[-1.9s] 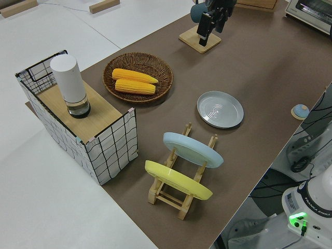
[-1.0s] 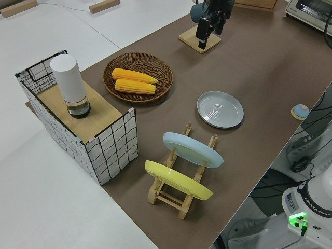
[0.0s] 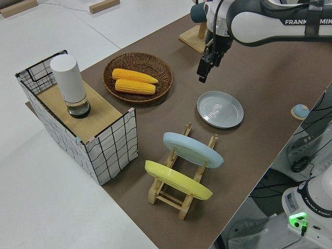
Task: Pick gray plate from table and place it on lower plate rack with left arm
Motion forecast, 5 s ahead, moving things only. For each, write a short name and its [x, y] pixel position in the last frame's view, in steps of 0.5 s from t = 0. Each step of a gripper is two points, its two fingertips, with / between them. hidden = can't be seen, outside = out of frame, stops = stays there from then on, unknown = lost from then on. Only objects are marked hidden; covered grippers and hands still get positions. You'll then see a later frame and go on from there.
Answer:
gray plate: [220, 109] [220, 109] [220, 109] [220, 110] [220, 110] [220, 109] [221, 107] [222, 105] [226, 93] [231, 79] [227, 81]
black robot gripper: [202, 82]/[216, 66] [207, 113]/[220, 95] [207, 127]/[219, 109] [207, 130]/[217, 116] [210, 127]/[215, 121] [212, 124]/[214, 121] [213, 120]/[215, 117] [214, 116]/[216, 113] [218, 102]/[220, 99] [223, 87]/[225, 84] [218, 84]/[220, 82]

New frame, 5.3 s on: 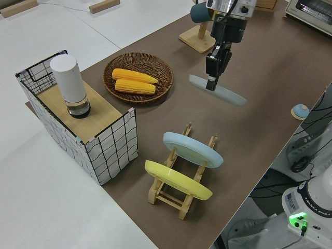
gray plate: [218, 90] [212, 102] [208, 116] [205, 120] [203, 121] [201, 121] [200, 121] [199, 122] [199, 121] stops
black robot gripper: [210, 90]/[212, 87] [206, 99]/[207, 97] [205, 112]/[206, 110] [204, 116]/[204, 115] [202, 116]/[203, 115] [201, 117]/[202, 116] [201, 119]/[201, 117] [200, 119]/[201, 118] [200, 117]/[201, 115] stops

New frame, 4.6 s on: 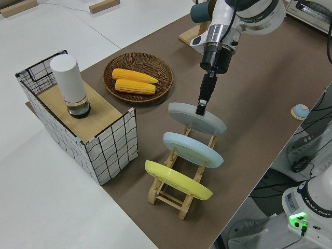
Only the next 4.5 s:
gray plate: [197, 119] [197, 119] [197, 120] [199, 122] [202, 125] [204, 127] stops
black robot gripper: [199, 115]/[200, 114] [201, 115]/[201, 114] [202, 115]/[202, 114] [204, 114]/[203, 114] [207, 114]/[205, 114] [210, 110]/[207, 110] [216, 90]/[216, 87] [220, 71]/[225, 64] [222, 52]/[234, 41] [223, 39]/[240, 26]

